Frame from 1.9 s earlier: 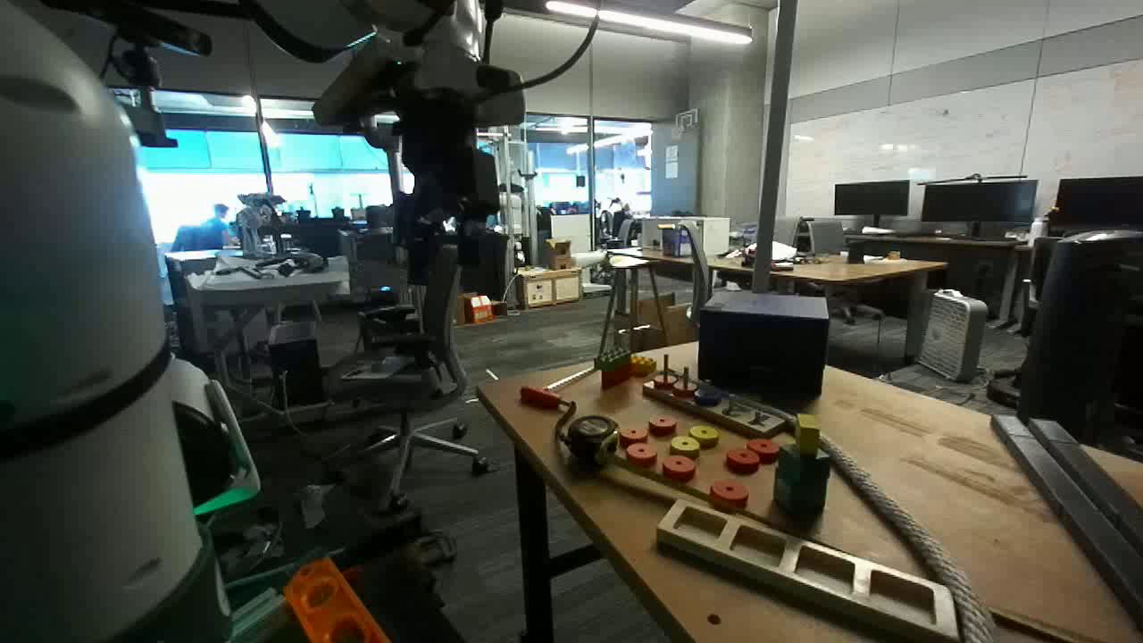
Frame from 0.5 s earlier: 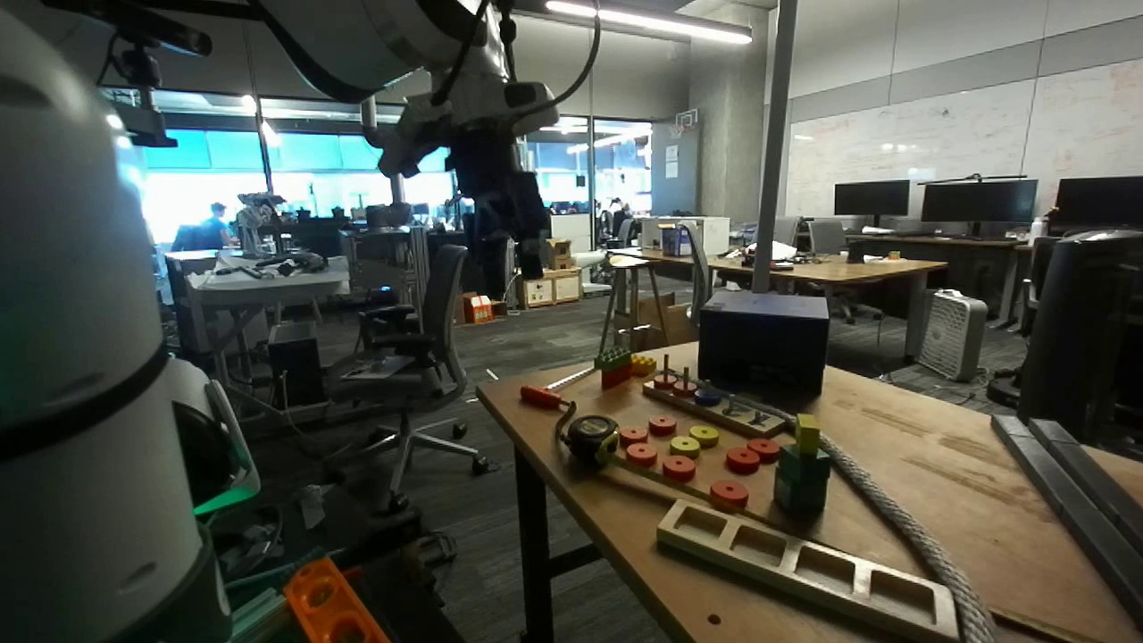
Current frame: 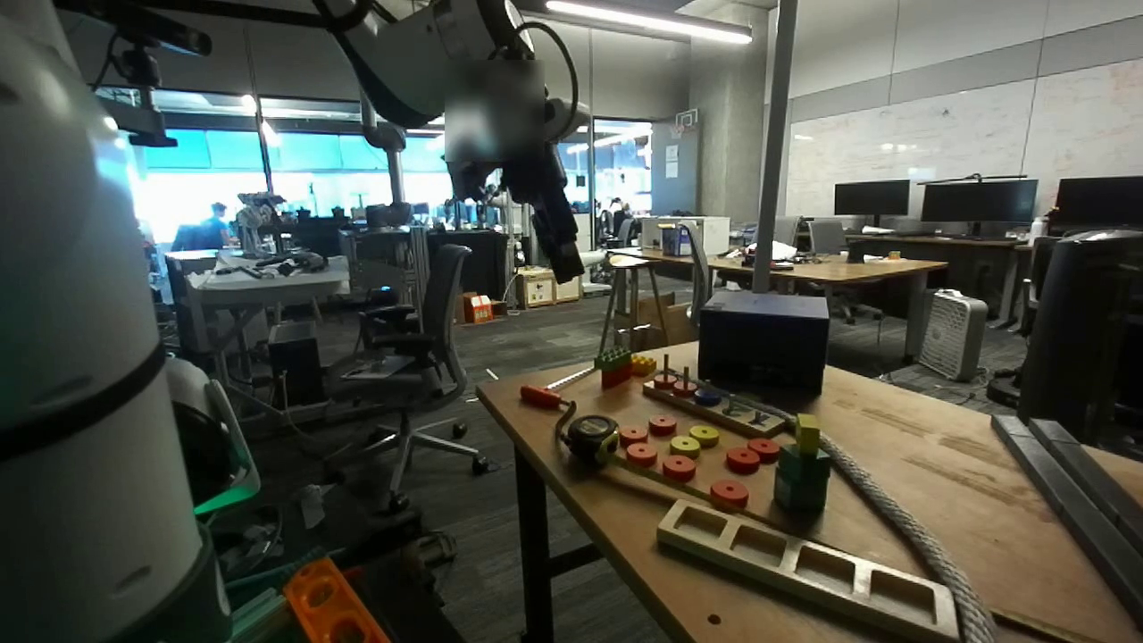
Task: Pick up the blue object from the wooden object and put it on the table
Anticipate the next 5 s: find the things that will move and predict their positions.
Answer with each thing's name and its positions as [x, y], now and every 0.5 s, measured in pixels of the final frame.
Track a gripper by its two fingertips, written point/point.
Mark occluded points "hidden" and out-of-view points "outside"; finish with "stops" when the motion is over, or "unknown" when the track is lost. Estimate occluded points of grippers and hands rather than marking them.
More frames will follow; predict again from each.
gripper: [577, 275]/[566, 282] [630, 296]/[635, 293] [671, 315]/[692, 307] [689, 331]/[725, 322] [684, 351]/[727, 346] [681, 369]/[727, 367] [681, 377]/[726, 372] [678, 388]/[724, 383] [683, 394]/[729, 389] [684, 399]/[731, 393] [686, 403]/[726, 399]

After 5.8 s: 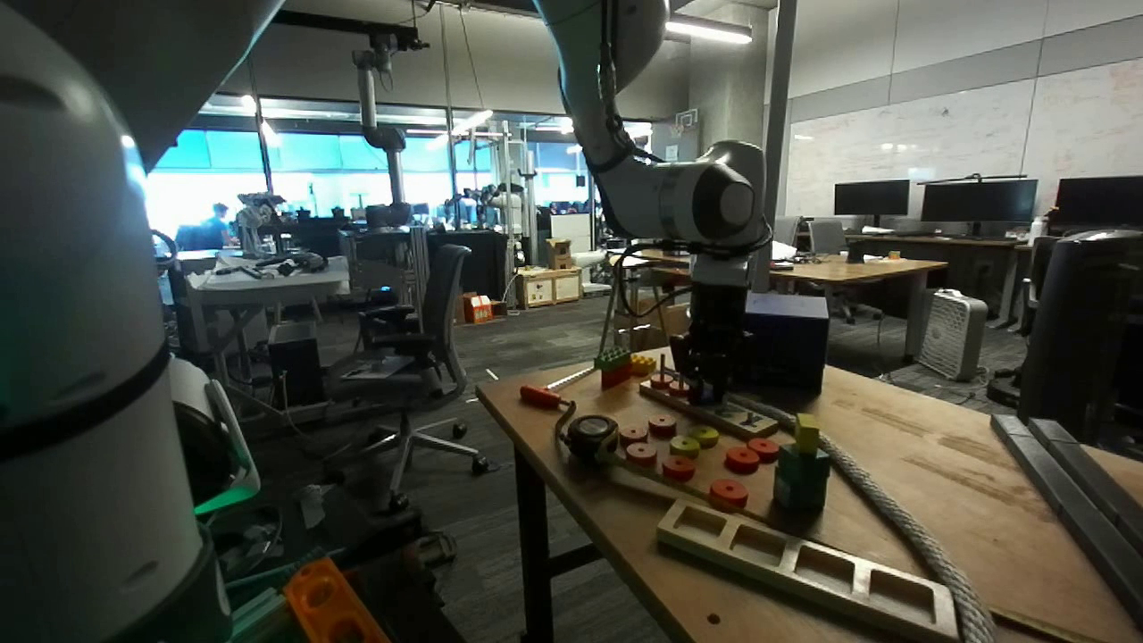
blue wooden ring: [707, 395] [695, 383] [683, 370] [669, 360] [637, 377] [625, 397] [618, 413] stops
gripper: [696, 404]/[717, 401] [699, 392]/[720, 389] [703, 367]/[724, 363] [657, 369]/[678, 366] [626, 384]/[645, 381] [616, 406]/[634, 402] [610, 420]/[628, 417] [602, 416]/[640, 409] [625, 358]/[659, 349] [644, 240]/[671, 239] [619, 124]/[641, 145]

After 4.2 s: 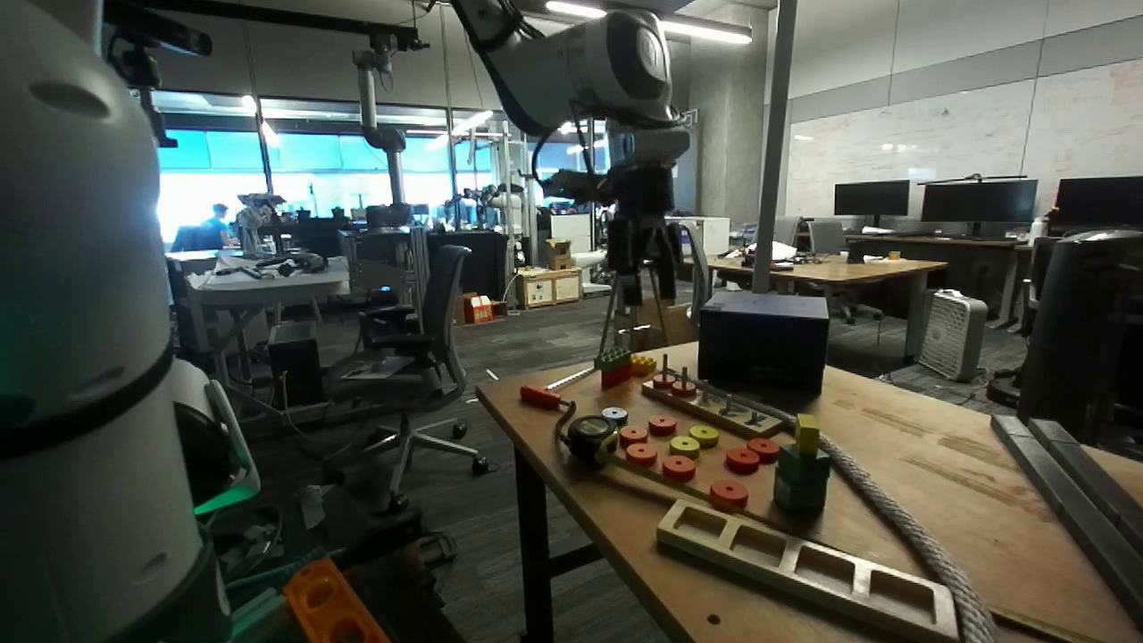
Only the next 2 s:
gripper: [636, 309]/[667, 303] [636, 196]/[661, 201] [598, 68]/[621, 105] outside outside

